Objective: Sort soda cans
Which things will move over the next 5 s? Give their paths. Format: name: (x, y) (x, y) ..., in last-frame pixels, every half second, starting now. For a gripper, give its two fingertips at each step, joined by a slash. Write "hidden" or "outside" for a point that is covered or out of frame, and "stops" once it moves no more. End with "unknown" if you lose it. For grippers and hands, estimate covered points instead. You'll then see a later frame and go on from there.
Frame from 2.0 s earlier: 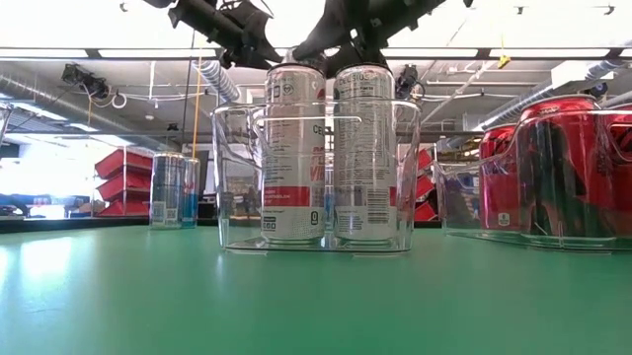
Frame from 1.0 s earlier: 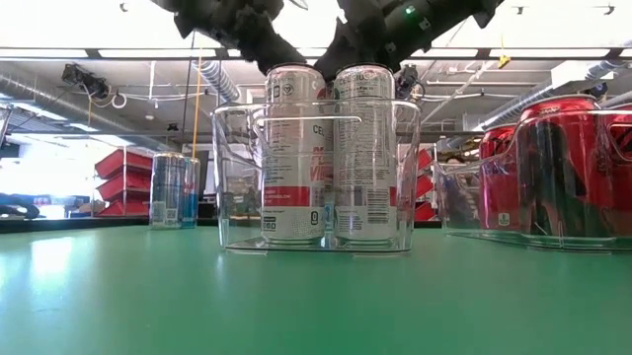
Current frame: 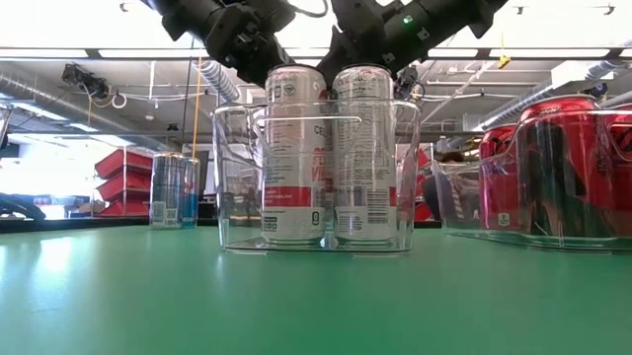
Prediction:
clear plastic bin: (2, 133) (2, 133) (2, 133) (2, 133) (2, 133) (2, 133) (2, 133) (2, 133) (2, 133) (2, 133) (25, 166)
robot's left gripper: (310, 98)/(310, 98) (306, 105)/(306, 105) (308, 104)/(308, 104) (293, 71)/(293, 71) (274, 99)/(274, 99) (175, 102)/(175, 102) (53, 103)/(53, 103) (31, 103)/(7, 85) (28, 135)/outside (31, 110)/outside (23, 153)/outside
robot's right gripper: (302, 96)/(314, 111) (302, 77)/(317, 98) (316, 40)/(328, 63) (343, 59)/(347, 78) (383, 88)/(389, 92) (392, 116)/(397, 119) (392, 109)/(396, 113) stops

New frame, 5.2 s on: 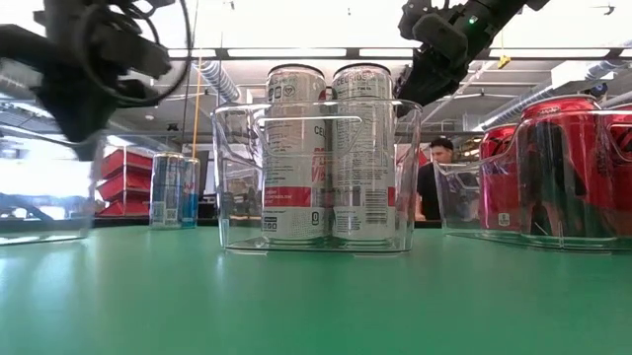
clear plastic bin: (35, 179) (83, 174) (99, 168) (102, 171) (106, 174) stops
blue and silver Red Bull can: (167, 190) (167, 190) (167, 190) (167, 190) (167, 190) (167, 190) (167, 190) (167, 190) (167, 181) (168, 165) (173, 141)
robot's left gripper: (88, 160)/(86, 160) (205, 159)/(204, 159) (219, 156)/(217, 157) (211, 125)/(215, 124) (172, 131)/(183, 134) (160, 139)/(174, 140) (159, 155)/(174, 154) (159, 155)/(174, 155) (168, 165)/(182, 166) (162, 160)/(172, 161) (174, 109)/(183, 107)

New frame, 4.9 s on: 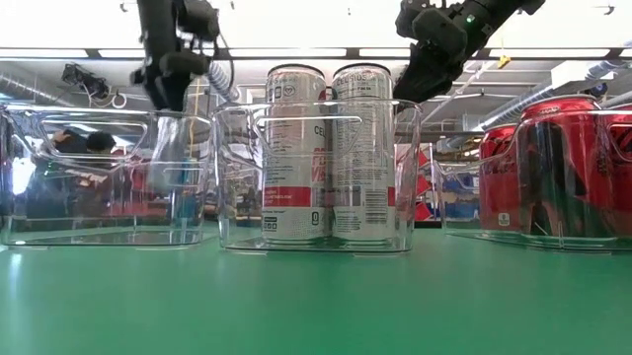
blue and silver Red Bull can: (168, 152) (192, 98) (127, 106) (77, 132) (67, 147) (66, 155) (56, 159) stops
robot's left gripper: (166, 123)/(175, 122) (188, 70)/(195, 63) (140, 66)/(132, 51) (89, 85)/(65, 64) (100, 99)/(78, 83) (91, 110)/(63, 95) (81, 112)/(46, 91) (116, 56)/(93, 27) (178, 85)/(178, 82) (188, 117)/(189, 117) (181, 147)/(187, 149)

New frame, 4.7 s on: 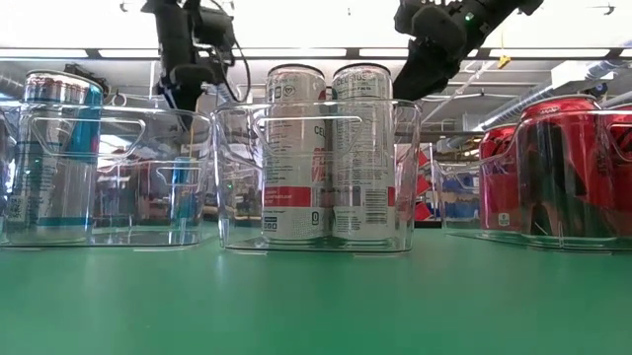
blue and silver Red Bull can: (185, 192) (185, 192) (185, 192) (198, 172) (211, 151) (212, 105) (153, 102) (114, 137) (105, 163) (97, 169) (93, 170)
robot's left gripper: (187, 131)/(190, 130) (177, 155)/(185, 157) (181, 164)/(192, 165) (182, 173)/(190, 175) (209, 133)/(217, 133) (210, 92)/(214, 85) (170, 69)/(172, 57) (115, 112)/(115, 101) (114, 131)/(115, 122) (100, 140)/(102, 133) (90, 139)/(91, 124)

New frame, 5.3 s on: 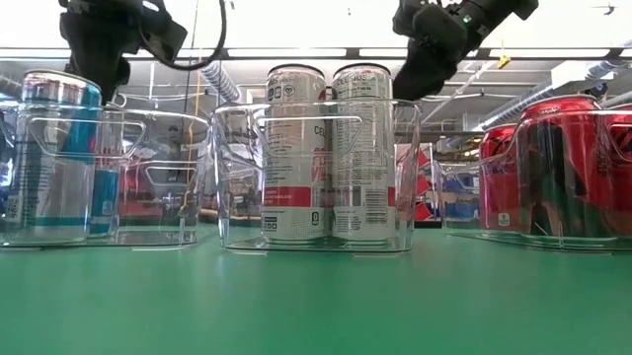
robot's left gripper: (98, 125)/(98, 108) (174, 89)/(172, 76) (251, 59)/(250, 57) (238, 18)/(238, 18) (228, 25)/(228, 25) (229, 30)/(229, 30) (228, 32)/(228, 32) (228, 35)/(228, 35) (228, 38)/(227, 38) (228, 40)/(228, 40) (231, 33)/(231, 33)
robot's right gripper: (385, 103)/(386, 108) (357, 89)/(364, 94) (335, 133)/(346, 136) (319, 156)/(343, 160) (322, 156)/(348, 158) (326, 157)/(353, 159) (317, 150)/(343, 155) (321, 139)/(348, 140) (321, 159)/(347, 162) (323, 167)/(338, 167) (320, 86)/(334, 92)

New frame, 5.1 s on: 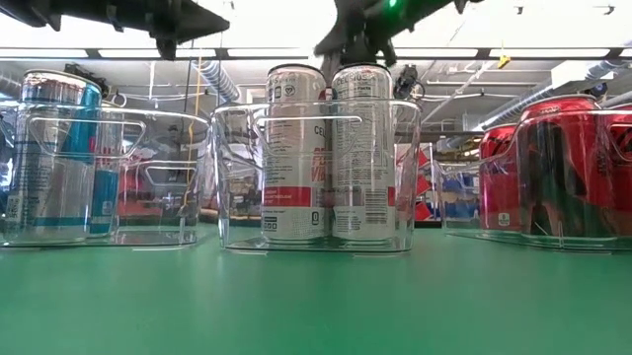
blue and silver Red Bull can: (334, 91) (257, 69) (191, 64) (164, 130) (160, 148) (158, 159) stops
robot's left gripper: (230, 27)/(230, 26) (212, 3)/(212, 3) (209, 0)/outside (209, 2)/(209, 2) (210, 5)/(210, 4) (210, 7)/(210, 7) (210, 8)/(210, 8) (210, 9)/(210, 8) (211, 15)/(211, 15) stops
robot's right gripper: (317, 55)/(330, 65) outside outside/(211, 23) (160, 64)/(183, 81) (154, 94)/(176, 111) (152, 94)/(178, 115) (147, 87)/(177, 113) (141, 63)/(178, 97) (239, 64)/(258, 75) (326, 127)/(332, 127) (329, 131)/(346, 135)

